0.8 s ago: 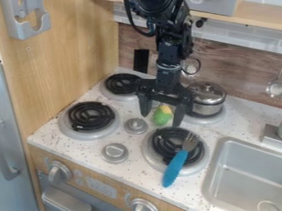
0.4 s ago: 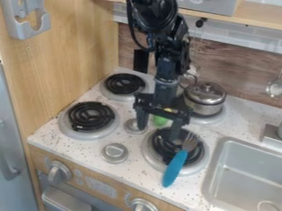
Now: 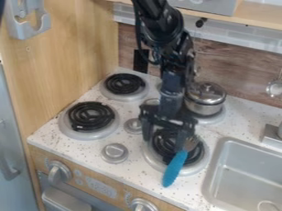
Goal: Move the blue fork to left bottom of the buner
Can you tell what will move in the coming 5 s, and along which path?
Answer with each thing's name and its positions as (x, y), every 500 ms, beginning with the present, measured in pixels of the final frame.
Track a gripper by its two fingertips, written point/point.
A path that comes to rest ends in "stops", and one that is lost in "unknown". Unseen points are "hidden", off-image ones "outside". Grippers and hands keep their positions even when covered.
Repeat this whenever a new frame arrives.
blue-handled fork: (180, 159) (180, 159) (180, 159) (180, 159) (177, 138) (140, 107) (100, 108) (87, 118) (93, 115) stops
black robot gripper: (147, 141)/(178, 152) (151, 159)/(182, 169) (156, 164)/(182, 173) (161, 168)/(182, 178) (162, 148)/(182, 155) (127, 115)/(143, 120) (86, 117)/(103, 120) (74, 128)/(91, 130) (80, 126)/(97, 129) (83, 107)/(107, 113) (85, 96)/(113, 104)

